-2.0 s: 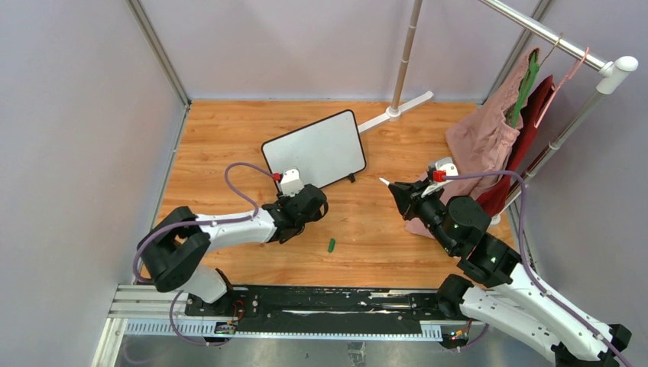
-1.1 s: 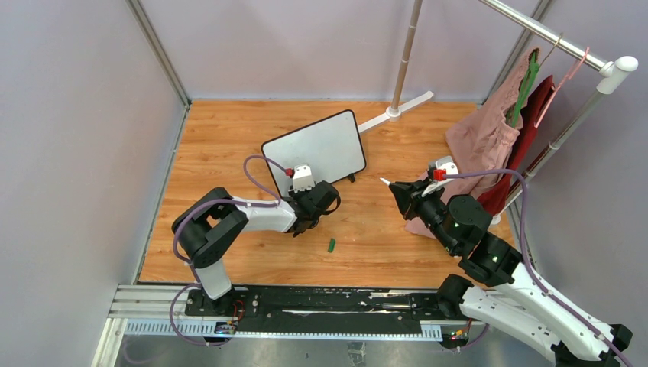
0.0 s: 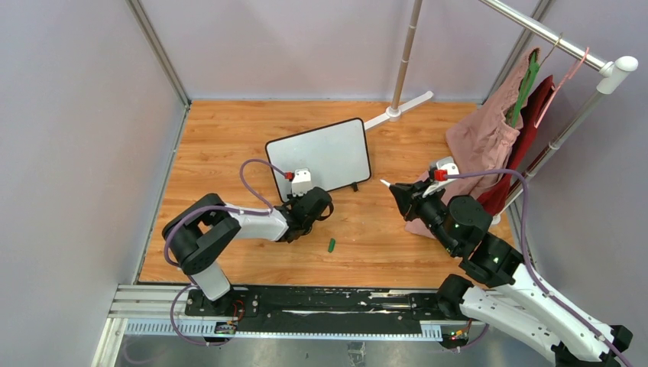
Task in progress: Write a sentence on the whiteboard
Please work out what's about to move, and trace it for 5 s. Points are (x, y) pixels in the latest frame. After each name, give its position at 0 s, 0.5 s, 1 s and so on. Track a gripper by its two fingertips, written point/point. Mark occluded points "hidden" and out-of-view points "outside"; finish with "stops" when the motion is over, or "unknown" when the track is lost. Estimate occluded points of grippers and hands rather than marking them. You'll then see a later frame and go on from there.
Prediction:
small whiteboard: (319, 160) (326, 166) (333, 172) stops
white marker pen: (393, 187) (392, 188) (392, 189) (393, 188) (383, 193) (371, 195) (361, 192) (351, 189) (344, 187) (337, 185) (328, 182)
robot's left gripper: (307, 204)/(311, 203) (315, 210)/(319, 210) (313, 216)/(325, 216) (291, 177)/(315, 182) (307, 114)/(325, 128) (305, 126)/(315, 137) (314, 137)/(318, 143) (316, 146)/(319, 149) stops
robot's right gripper: (392, 185)/(395, 183) (390, 186)/(393, 185) (391, 187)/(394, 185) (393, 185)/(395, 184) (381, 191)/(384, 189) (371, 193)/(373, 191) (361, 187)/(363, 186) (354, 186)/(356, 184) (351, 184)/(353, 182) (337, 180)/(339, 178) (325, 177)/(328, 175)

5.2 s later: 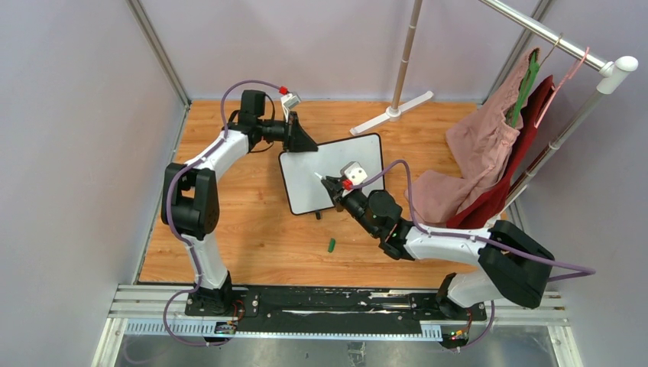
white marker pen: (325, 180) (314, 178) (308, 175) (305, 173) (306, 175) (309, 176) (311, 171) (310, 172) (310, 172) (310, 174) (311, 180)
robot's right gripper: (322, 179)/(324, 177) (311, 176)/(313, 174) (304, 174)/(306, 172) (301, 171)/(304, 169) (303, 170)/(305, 169) (307, 174)/(309, 172) (308, 169)/(310, 167) (308, 168)/(311, 166) (309, 169)/(311, 167) (308, 171)/(310, 169) (309, 176)/(311, 174)

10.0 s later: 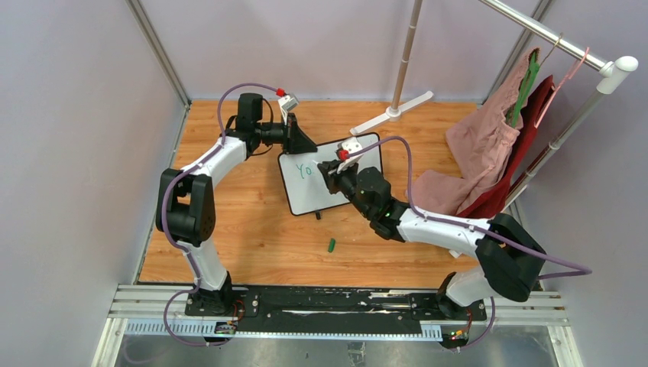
white marker pen: (321, 167) (323, 167) (322, 169) (323, 172) (326, 178) (331, 176) (330, 170) (329, 166) (341, 163) stops
robot's right gripper: (319, 164)/(322, 162) (321, 165)/(324, 163) (320, 167)/(323, 166) (321, 170)/(324, 168) (325, 176)/(327, 174) (329, 174)/(331, 173) (328, 167)/(331, 166) (327, 163)/(330, 162) (342, 159)/(344, 158) stops

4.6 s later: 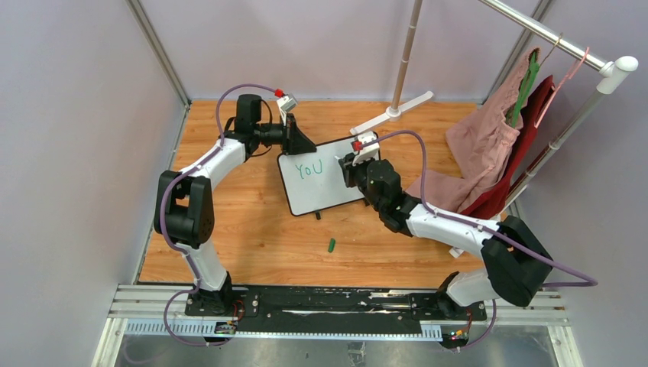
robot's right gripper: (341, 159)/(343, 158) (337, 162)/(340, 161) (340, 171)/(342, 170) (350, 172)/(353, 171) (353, 166)/(356, 165) (348, 163)/(351, 162) (346, 165)/(348, 164) (349, 168)/(351, 167) stops

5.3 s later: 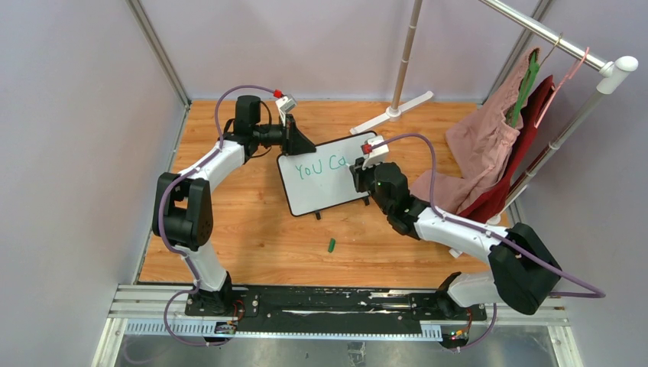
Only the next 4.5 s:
white marker pen: (353, 168) (358, 166) (357, 162) (356, 162) (356, 167) (357, 166) (359, 159) (362, 161) (364, 165) (366, 164)
robot's right gripper: (352, 166)/(355, 165) (357, 163)/(359, 162) (354, 160)/(357, 159) (353, 160)/(356, 159) (355, 165)/(357, 164) (354, 162)/(357, 161) (357, 156)/(360, 155) (360, 158)/(363, 157) (362, 164)/(365, 163) (365, 161)/(368, 160)

